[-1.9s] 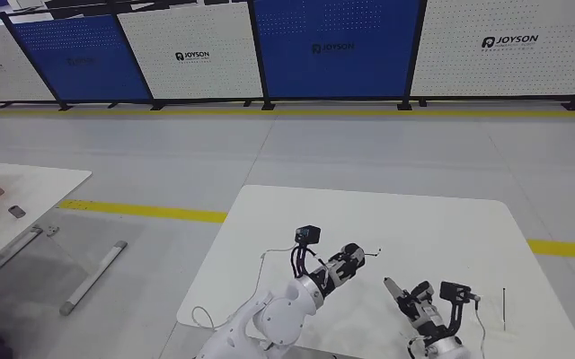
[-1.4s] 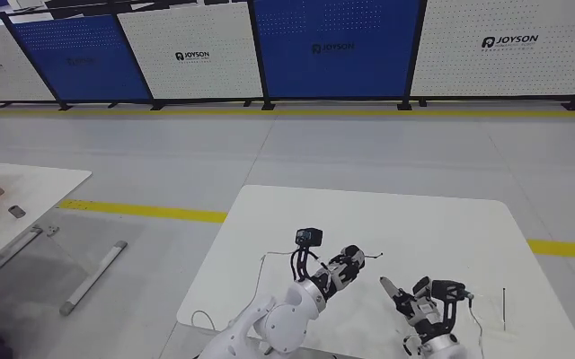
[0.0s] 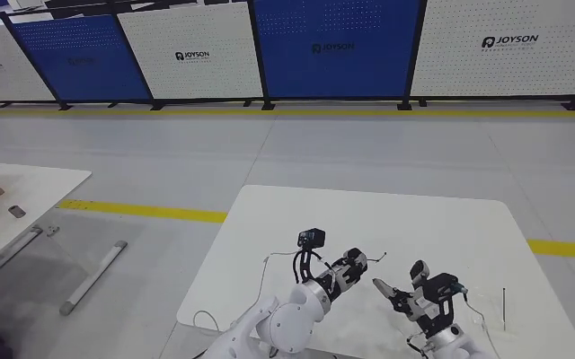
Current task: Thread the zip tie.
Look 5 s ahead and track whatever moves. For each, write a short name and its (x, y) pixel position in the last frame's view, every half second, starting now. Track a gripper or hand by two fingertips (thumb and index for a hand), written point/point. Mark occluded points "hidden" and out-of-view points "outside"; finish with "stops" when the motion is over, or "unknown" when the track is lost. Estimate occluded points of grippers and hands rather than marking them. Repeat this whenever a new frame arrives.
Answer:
black zip tie: (374, 259) (377, 263) (380, 267) (387, 269) (394, 270) hidden hidden (380, 267) (382, 269) (384, 270) hidden
robot's left gripper: (367, 253)/(368, 253) (371, 256)/(372, 256) (375, 260)/(375, 260) (379, 264)/(379, 264) (386, 263)/(387, 263) (393, 267)/(393, 267) (395, 271)/(395, 271) (378, 260)/(378, 260) (377, 259)/(378, 259) (380, 262)/(381, 262) (383, 262)/(384, 262)
robot's right gripper: (373, 280)/(415, 262) (373, 272)/(390, 264) (374, 271)/(384, 265) (380, 267)/(381, 266) (381, 266)/(381, 266) (381, 267)/(381, 267) (381, 267)/(381, 267) (380, 267)/(381, 267) (366, 278)/(394, 262) (376, 267)/(384, 262) (380, 264)/(380, 264)

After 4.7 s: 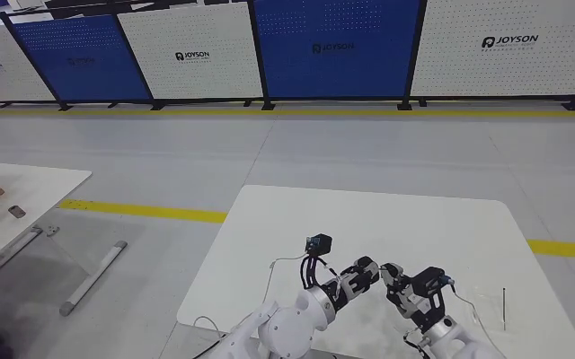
black zip tie: (384, 270) hidden hidden (376, 262) (376, 263) (380, 267) hidden hidden (378, 262) (360, 251) (331, 239)
robot's left gripper: (379, 262)/(380, 262) (383, 262)/(383, 262) (384, 262)/(384, 262) (372, 256)/(372, 256) (370, 254)/(370, 254) (375, 259)/(375, 259) (376, 260)/(376, 260) (381, 262)/(381, 262) (376, 258)/(376, 258) (354, 243)/(354, 243) (323, 234)/(323, 234)
robot's right gripper: (380, 264)/(381, 264) (378, 265)/(379, 265) (377, 266)/(378, 266) (383, 264)/(383, 264) (376, 270)/(392, 261) (371, 269)/(388, 260) (380, 263)/(380, 263) (378, 263)/(379, 263) (379, 263)/(381, 262) (404, 263)/(440, 252) (503, 260)/(518, 267)

